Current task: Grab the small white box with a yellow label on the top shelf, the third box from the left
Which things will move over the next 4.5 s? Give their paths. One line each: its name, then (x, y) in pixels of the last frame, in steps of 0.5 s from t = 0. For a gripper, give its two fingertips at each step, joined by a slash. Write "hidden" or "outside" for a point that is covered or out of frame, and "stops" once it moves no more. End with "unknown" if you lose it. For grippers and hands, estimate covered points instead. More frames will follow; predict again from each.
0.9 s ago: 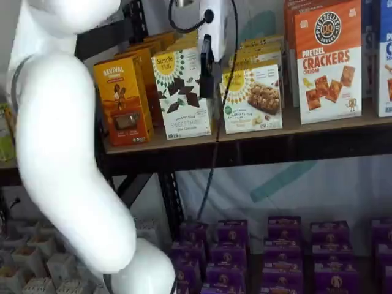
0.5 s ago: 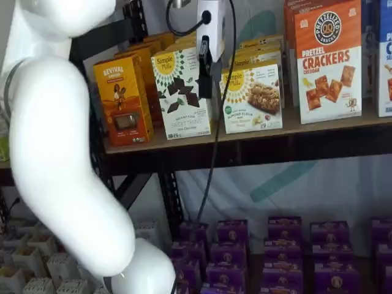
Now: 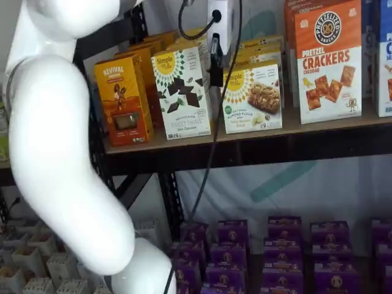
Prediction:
white and yellow almond flour bars box: (251, 97) (251, 97) (251, 97) (251, 97) (251, 97) (251, 97) (250, 98) (248, 98) (236, 107) (217, 122)
gripper: (217, 85)/(225, 62) (235, 86)/(240, 65) (242, 90)/(246, 73) (243, 91)/(247, 77) (244, 91)/(247, 81) (244, 90)/(246, 81) (243, 91)/(245, 81) (242, 89)/(244, 82) (232, 92)/(234, 86) (206, 112)/(210, 105)

